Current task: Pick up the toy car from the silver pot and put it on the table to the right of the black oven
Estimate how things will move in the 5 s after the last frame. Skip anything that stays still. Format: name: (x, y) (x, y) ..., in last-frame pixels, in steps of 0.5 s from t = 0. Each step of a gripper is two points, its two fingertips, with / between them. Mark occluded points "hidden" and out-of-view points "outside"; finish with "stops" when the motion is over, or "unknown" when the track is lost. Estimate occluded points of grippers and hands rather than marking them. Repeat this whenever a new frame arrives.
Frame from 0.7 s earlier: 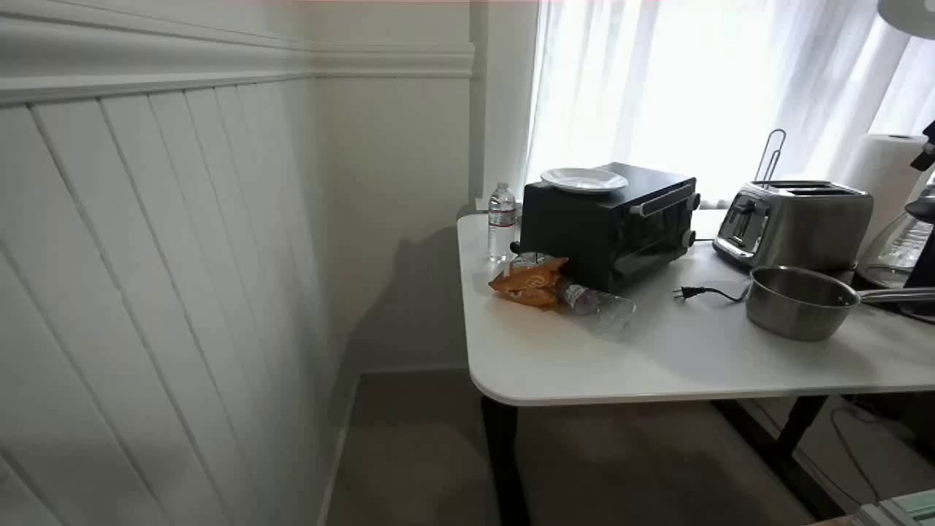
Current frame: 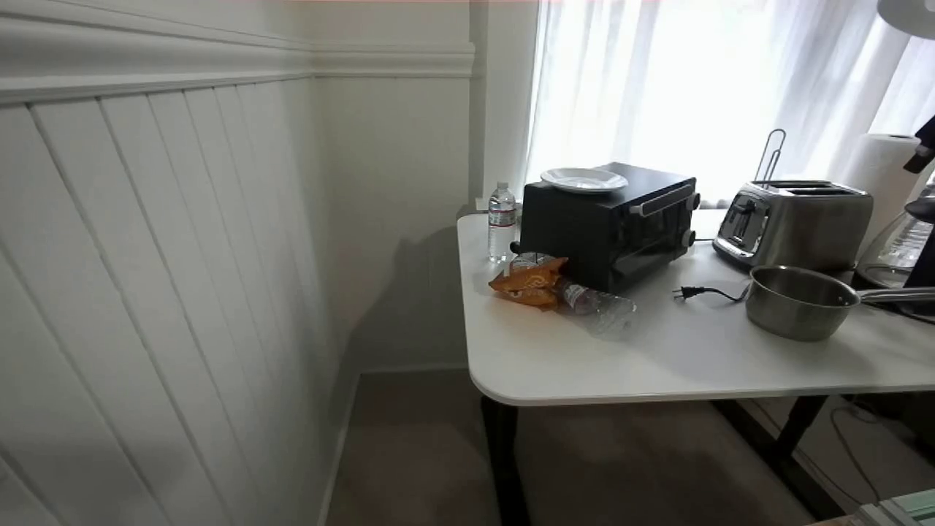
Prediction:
gripper: outside/(913, 172) (907, 207)/(871, 205) (880, 236)/(851, 241) (848, 264)/(823, 274) (842, 271)/(818, 281) (829, 280)/(805, 291) (814, 290)/(792, 301) (799, 299)/(781, 309) (788, 302)/(774, 310) (782, 302)/(775, 306) (799, 266)/(791, 269)

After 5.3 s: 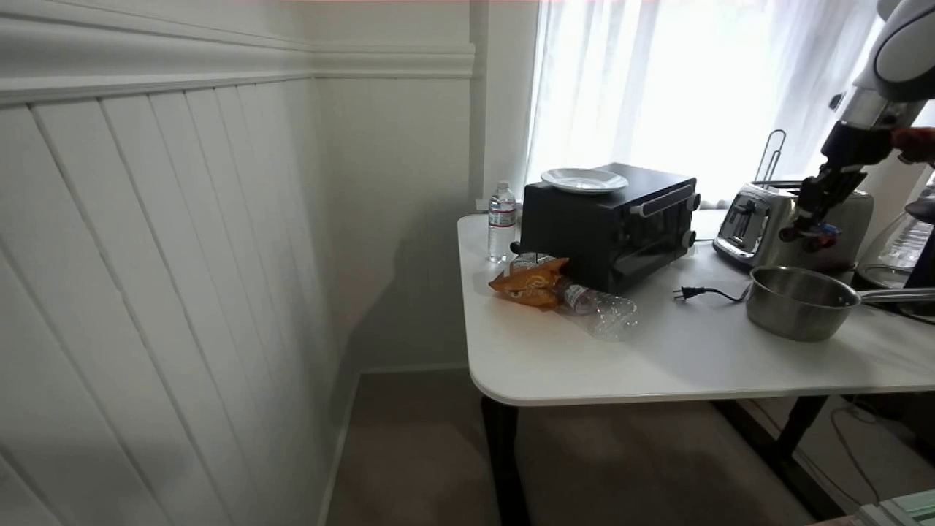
red and blue toy car: (811, 237) (802, 199) (780, 178) hidden hidden hidden hidden hidden hidden hidden hidden
gripper: (809, 225)/(800, 228) (806, 191)/(796, 194) (783, 169)/(773, 172) (729, 150)/(719, 153) (686, 170)/(677, 173) (679, 182)/(669, 184) (682, 189)/(673, 191) (686, 207)/(676, 209) (695, 206)/(673, 211) (702, 188)/(672, 194) (727, 161)/(692, 166)

